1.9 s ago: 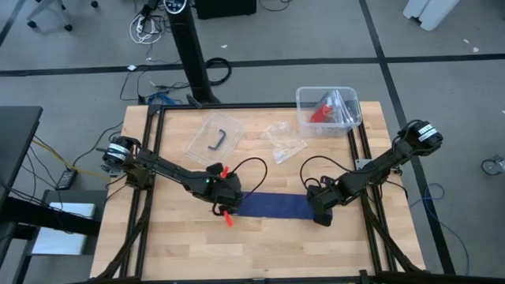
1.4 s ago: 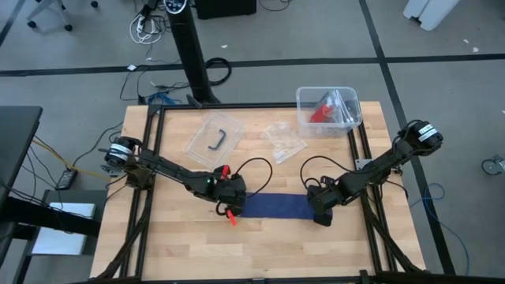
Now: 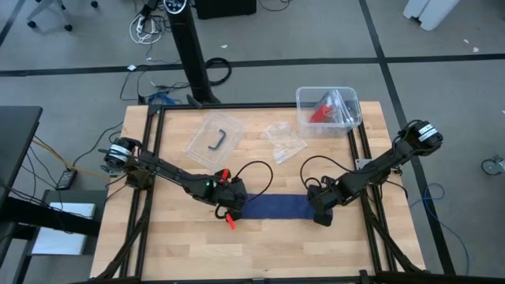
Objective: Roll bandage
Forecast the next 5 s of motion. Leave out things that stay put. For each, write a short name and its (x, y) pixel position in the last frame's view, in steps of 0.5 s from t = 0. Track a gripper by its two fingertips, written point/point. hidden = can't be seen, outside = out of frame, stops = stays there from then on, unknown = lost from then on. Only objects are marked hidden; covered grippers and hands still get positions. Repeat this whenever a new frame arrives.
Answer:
robot's left gripper: (239, 195)/(239, 195) (239, 195)/(239, 195) (244, 195)/(244, 195) (237, 187)/(237, 187) (236, 189)/(236, 189) (241, 193)/(241, 193) (252, 198)/(252, 198) (243, 194)/(243, 194) (240, 199)/(240, 199) (248, 199)/(248, 199) (237, 193)/(237, 193)

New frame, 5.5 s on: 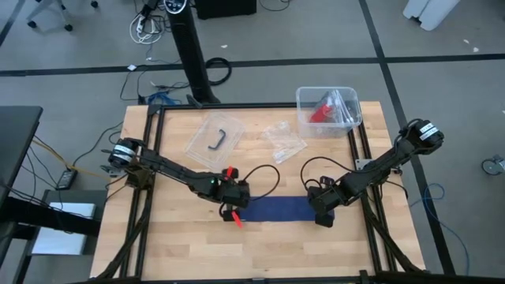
robot's left gripper: (241, 195)/(241, 195) (248, 196)/(248, 196) (243, 194)/(243, 194) (245, 192)/(245, 192) (244, 196)/(244, 196) (248, 193)/(248, 193) (245, 200)/(245, 200) (251, 202)/(251, 202) (259, 200)/(259, 200) (251, 198)/(251, 198) (246, 194)/(246, 194)
robot's right gripper: (315, 206)/(315, 206) (315, 206)/(315, 206) (315, 206)/(315, 206) (315, 206)/(315, 206) (315, 206)/(315, 206) (315, 206)/(315, 206) (315, 206)/(315, 206) (315, 206)/(315, 206) (315, 206)/(315, 206) (319, 211)/(319, 211) (325, 212)/(325, 212)

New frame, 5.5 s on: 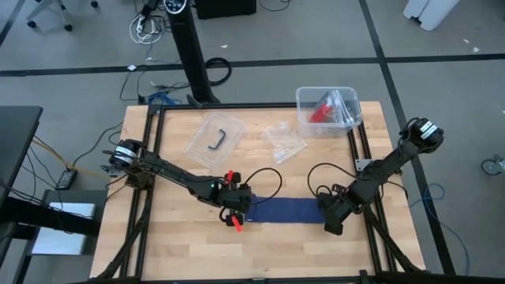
robot's left gripper: (245, 199)/(245, 199) (248, 201)/(248, 201) (252, 203)/(252, 203) (254, 203)/(254, 203) (262, 205)/(262, 205) (250, 199)/(250, 199) (257, 203)/(257, 203) (252, 193)/(252, 193) (255, 195)/(255, 195) (263, 197)/(263, 197) (254, 195)/(254, 195)

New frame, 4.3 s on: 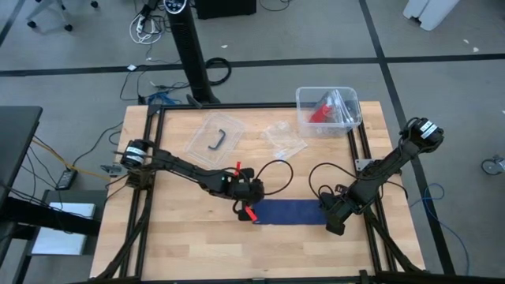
robot's left gripper: (258, 196)/(258, 196) (266, 197)/(266, 197) (253, 196)/(253, 196) (262, 195)/(262, 195) (259, 194)/(259, 194) (265, 196)/(265, 196) (264, 193)/(264, 193) (267, 196)/(267, 196) (265, 190)/(265, 190) (268, 193)/(268, 193) (269, 199)/(269, 199)

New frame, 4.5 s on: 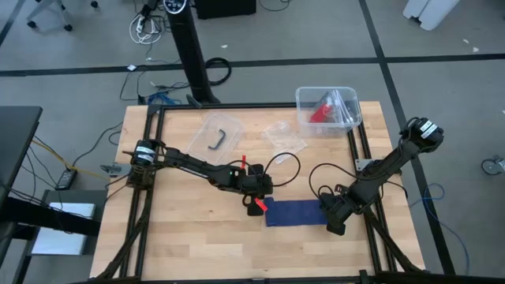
robot's left gripper: (268, 193)/(268, 193) (269, 199)/(269, 199) (271, 202)/(271, 202) (271, 202)/(271, 202) (270, 202)/(270, 202) (270, 202)/(270, 202) (271, 205)/(271, 205) (268, 200)/(268, 200) (264, 206)/(264, 206) (268, 205)/(268, 205) (272, 204)/(272, 204)
robot's right gripper: (332, 214)/(332, 214) (332, 214)/(332, 214) (332, 214)/(332, 214) (334, 215)/(334, 215) (330, 207)/(330, 207) (328, 202)/(328, 202) (327, 199)/(327, 199) (326, 195)/(326, 195) stops

